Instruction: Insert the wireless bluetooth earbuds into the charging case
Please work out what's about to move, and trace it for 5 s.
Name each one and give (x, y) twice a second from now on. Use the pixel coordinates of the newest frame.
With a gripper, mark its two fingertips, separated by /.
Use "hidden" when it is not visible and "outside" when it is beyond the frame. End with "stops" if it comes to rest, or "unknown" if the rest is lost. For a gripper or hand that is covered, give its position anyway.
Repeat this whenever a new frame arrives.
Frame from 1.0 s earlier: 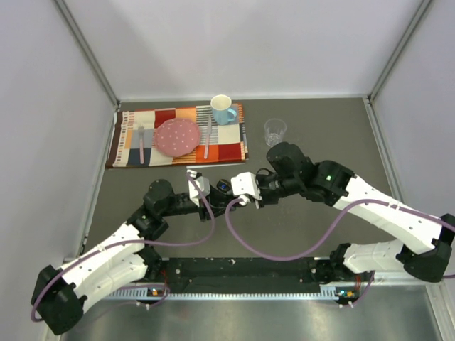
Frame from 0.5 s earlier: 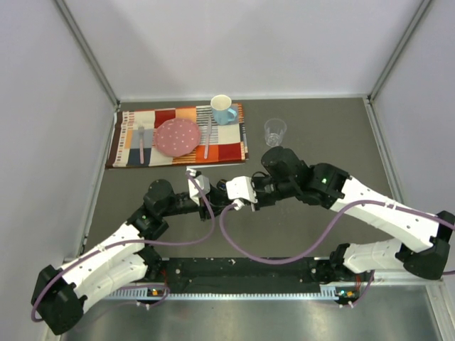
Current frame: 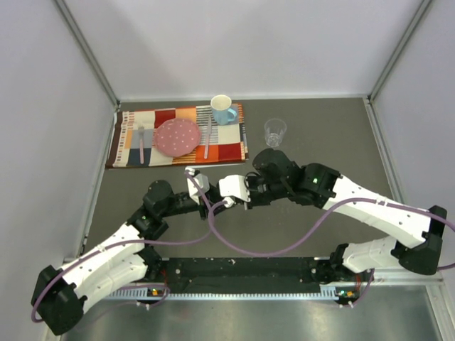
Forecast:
black charging case: hidden (230, 190) (232, 190) (230, 189) (230, 189) (231, 190) (233, 192) (237, 198) (234, 202) (232, 204) (229, 204)
robot's left gripper: (234, 197)/(235, 204) (233, 192)/(235, 198) (231, 191)/(233, 198) (229, 192)/(231, 198) (230, 190)/(232, 197) (230, 190)/(232, 197) (230, 191)/(233, 197) (235, 199)/(238, 202) (235, 203)/(239, 204) (230, 206)/(235, 206) (227, 205)/(233, 205)
robot's right gripper: (242, 197)/(241, 196) (242, 201)/(241, 186) (248, 178)/(262, 155) (240, 167)/(255, 162) (234, 172)/(245, 168) (234, 184)/(239, 181) (245, 189)/(259, 184) (268, 183)/(284, 186) (266, 187)/(282, 189) stops

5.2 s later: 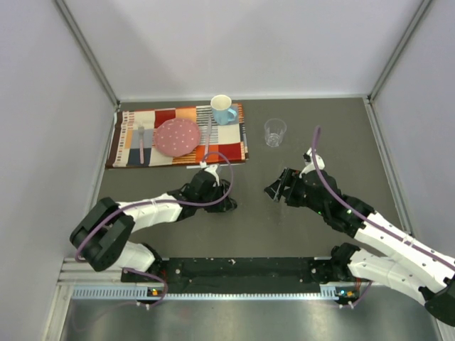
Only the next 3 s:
robot's left gripper: (225, 206)/(233, 206) (220, 207)/(232, 206) (210, 202)/(231, 201) (193, 183)/(216, 183) (168, 170)/(192, 168) (165, 171)/(189, 167) (158, 169)/(182, 165)
robot's right gripper: (266, 188)/(282, 191) (266, 189)/(282, 191) (266, 189)/(283, 190) (269, 186)/(290, 187) (297, 174)/(320, 179) (309, 173)/(332, 180) (315, 171)/(339, 179)

